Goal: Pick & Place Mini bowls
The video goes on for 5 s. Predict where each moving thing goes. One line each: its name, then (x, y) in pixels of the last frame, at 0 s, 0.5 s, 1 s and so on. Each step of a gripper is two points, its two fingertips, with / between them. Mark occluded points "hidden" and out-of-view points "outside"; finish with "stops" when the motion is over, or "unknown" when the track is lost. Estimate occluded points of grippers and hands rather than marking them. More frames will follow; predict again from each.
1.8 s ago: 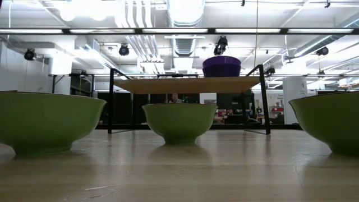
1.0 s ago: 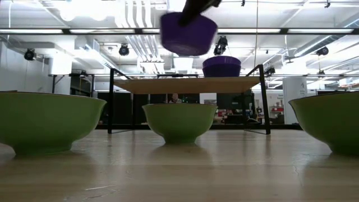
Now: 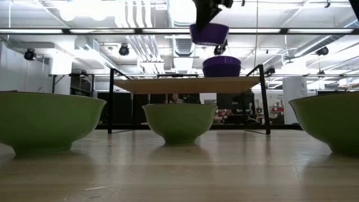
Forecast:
purple bowl: (209, 34) (216, 50) (220, 56) (221, 59) (221, 60) (220, 60) stops
robot's right gripper: (198, 33)/(198, 33) (204, 49)/(204, 49) (207, 53)/(207, 53) (209, 59)/(209, 59) (208, 59)/(210, 59) (207, 58)/(211, 58) (206, 58)/(211, 57) (206, 58)/(213, 57) (203, 50)/(209, 50) (210, 48)/(213, 46) (218, 54)/(218, 54)

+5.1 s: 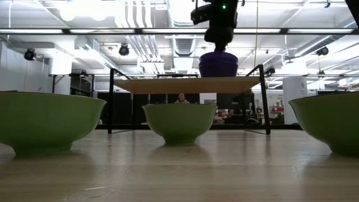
robot's right gripper: (218, 55)/(218, 55) (216, 57)/(216, 57) (215, 58)/(215, 58) (212, 49)/(212, 49) (198, 12)/(198, 12) outside (191, 36)/(190, 39) (197, 72)/(196, 73) (198, 92)/(195, 90) (197, 100)/(194, 97) (186, 107)/(184, 103)

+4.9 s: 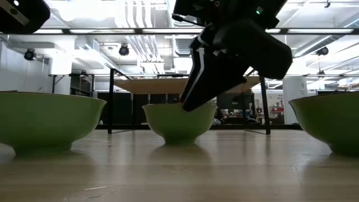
green bowl: (179, 122) (179, 122) (182, 122) (185, 118) (174, 90) (163, 50) (162, 44) (165, 50) (168, 58) (166, 63) (164, 68)
robot's right gripper: (186, 108)/(183, 102) (187, 110)/(186, 107) (187, 119)/(186, 117) (185, 116)/(185, 116) (168, 77)/(168, 77) (157, 39)/(157, 39) (154, 34)/(154, 34) (159, 49)/(159, 49) (160, 51)/(160, 51) (159, 61)/(159, 61) (158, 68)/(158, 68)

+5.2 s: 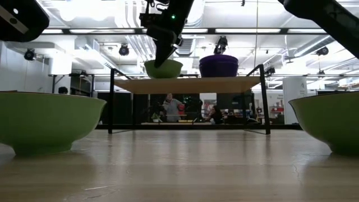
robot's left gripper: outside outside outside outside outside outside outside (10, 49)/outside outside (7, 97)/outside (15, 107)/outside
robot's right gripper: (157, 66)/(157, 66) (158, 67)/(158, 67) (158, 67)/(159, 67) (159, 58)/(161, 58) (163, 37)/(165, 37) outside outside outside outside stops

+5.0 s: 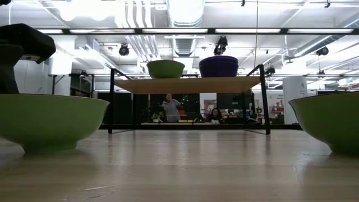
green bowl: (48, 122) (46, 123) (45, 120) (46, 112) (53, 100) (76, 71) (107, 29) (138, 18) (154, 32) (159, 48) (163, 59)
robot's left gripper: (15, 107)/outside (7, 104)/outside (4, 103)/(1, 103) (2, 93)/outside (17, 85)/(15, 85) (54, 60)/(53, 61) (96, 7)/(95, 6) (137, 4)/(137, 4) (160, 21)/(160, 21) (164, 44)/(164, 44) (169, 54)/(169, 54)

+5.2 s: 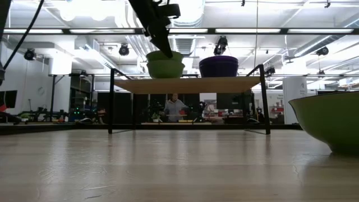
robot's left gripper: (170, 57)/(170, 57) (170, 58)/(170, 58) (170, 59)/(170, 59) (169, 59)/(170, 59) (170, 53)/(171, 53) (170, 49)/(171, 49) (167, 56)/(168, 56) (167, 52)/(168, 53) (176, 26)/(176, 24) outside outside

